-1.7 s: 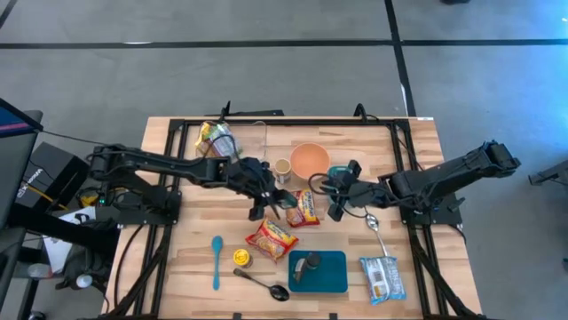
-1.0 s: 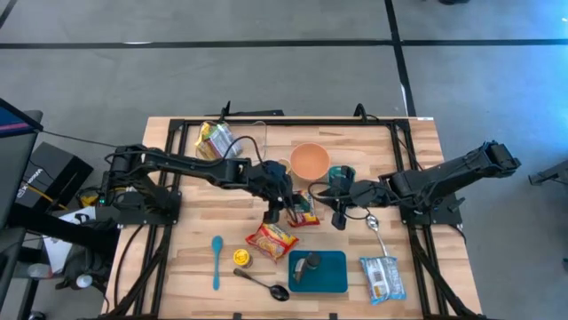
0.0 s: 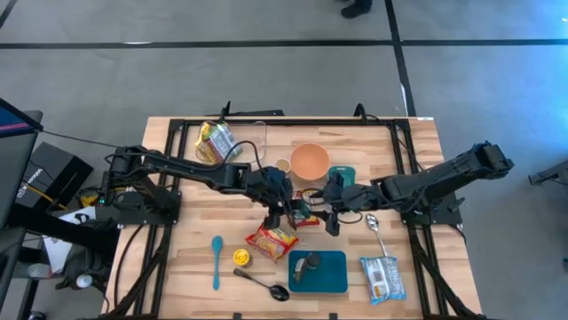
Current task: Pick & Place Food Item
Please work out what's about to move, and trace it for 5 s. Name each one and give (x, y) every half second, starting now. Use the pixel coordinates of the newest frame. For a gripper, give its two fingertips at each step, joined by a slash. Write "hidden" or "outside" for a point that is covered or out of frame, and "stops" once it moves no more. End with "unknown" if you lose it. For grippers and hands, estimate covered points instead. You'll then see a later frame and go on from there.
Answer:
dark spice jar: (300, 210) (301, 209) (302, 209) (302, 209) (302, 209) (301, 209) (301, 209) (301, 209) (303, 210) (311, 219) (322, 233)
robot's left gripper: (295, 206)/(294, 213) (295, 205)/(294, 213) (296, 205)/(296, 212) (297, 204)/(296, 212) (295, 205)/(295, 212) (295, 205)/(295, 212) (295, 204)/(295, 212) (295, 201)/(295, 215) (291, 200)/(290, 214) (289, 195)/(288, 210) (289, 194)/(288, 209)
robot's right gripper: (308, 211)/(310, 197) (302, 210)/(304, 196) (300, 211)/(303, 196) (296, 213)/(298, 199) (295, 211)/(297, 200) (295, 210)/(296, 202) (296, 209)/(296, 202) (296, 210)/(296, 202) (298, 211)/(298, 204) (310, 214)/(311, 206) (323, 232)/(323, 223)

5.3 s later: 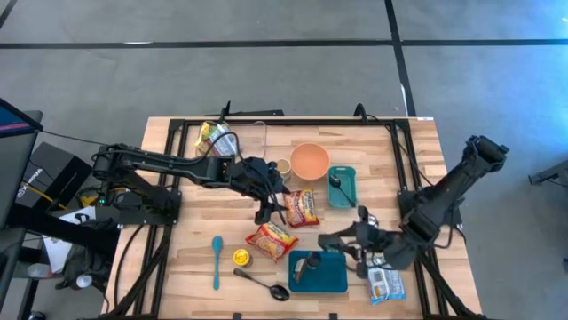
dark spice jar: (329, 242) (325, 265) (321, 276) (315, 278) (314, 279) (313, 280) (310, 279) stops
robot's right gripper: (331, 245)/(331, 236) (328, 269)/(328, 260) (322, 281)/(322, 272) (317, 283)/(317, 274) (317, 283)/(317, 274) (313, 285)/(313, 276) (312, 284)/(312, 275) stops

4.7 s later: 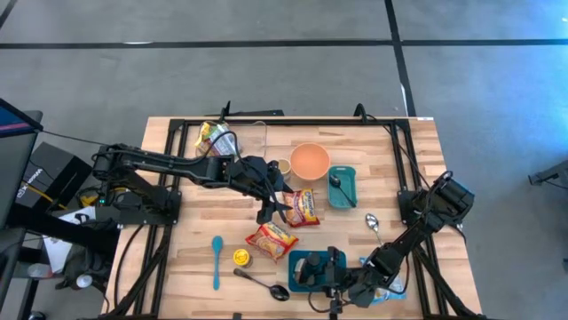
robot's left gripper: (293, 193)/(292, 208) (293, 193)/(292, 208) (293, 193)/(292, 208) (293, 193)/(292, 208) (292, 194)/(291, 208) (291, 194)/(291, 208) (280, 208)/(279, 221) (261, 223)/(262, 236) (259, 222)/(260, 233) (256, 234)/(256, 243) (244, 258)/(244, 265)
robot's right gripper: (308, 285)/(308, 275) (308, 286)/(308, 273) (308, 285)/(308, 274) (309, 285)/(309, 275) (310, 286)/(310, 274) (314, 288)/(313, 276) (321, 273)/(321, 265) (323, 258)/(323, 255) (322, 253)/(322, 253) (317, 246)/(317, 246) (316, 253)/(316, 253)

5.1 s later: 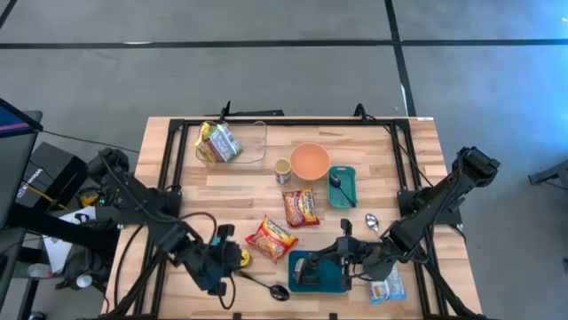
robot's left gripper: (245, 260)/(244, 266) (244, 260)/(244, 264) (245, 256)/(243, 270) (237, 250)/(235, 268) (228, 250)/(228, 264) (229, 250)/(229, 265) (231, 252)/(231, 266) (235, 251)/(234, 271) (241, 250)/(239, 270) (245, 253)/(242, 273) (249, 252)/(247, 272)

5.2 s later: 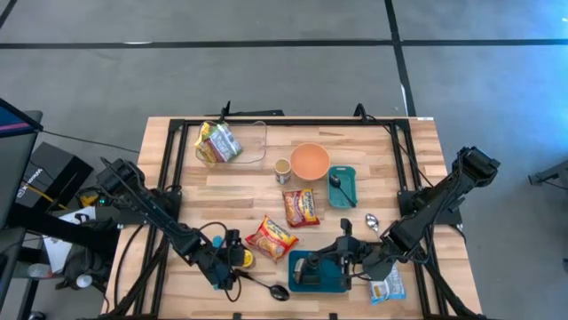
yellow-lidded jar: (246, 260) (246, 260) (246, 260) (246, 260) (246, 260) (246, 260) (250, 250) (259, 238) (272, 235) (286, 235) (287, 236)
robot's left gripper: (250, 253)/(248, 273) (250, 253)/(248, 272) (250, 255)/(248, 270) (250, 255)/(248, 270) (250, 255)/(248, 270) (250, 256)/(248, 270) (254, 250)/(253, 265) (266, 230)/(265, 244) (274, 228)/(273, 242) (291, 232)/(289, 246) (292, 233)/(291, 247)
robot's right gripper: (316, 254)/(316, 253) (316, 254)/(316, 253) (316, 254)/(316, 253) (316, 254)/(316, 254) (316, 254)/(316, 253) (316, 254)/(316, 254) (316, 253)/(316, 253) (312, 246)/(312, 246) (305, 226)/(305, 226) (305, 232)/(305, 232) (305, 235)/(305, 233)

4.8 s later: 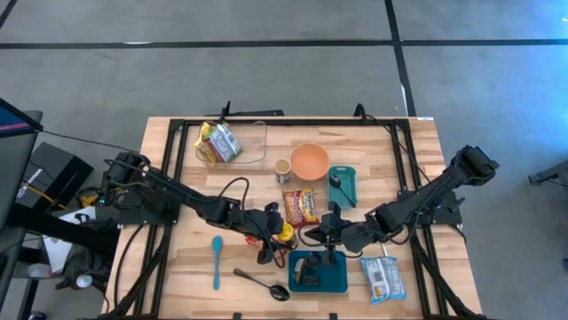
robot's right gripper: (305, 234)/(305, 234) (302, 240)/(303, 229) (298, 240)/(301, 222) (292, 244)/(294, 226) (288, 243)/(290, 225) (286, 245)/(288, 227) (285, 241)/(287, 224) stops

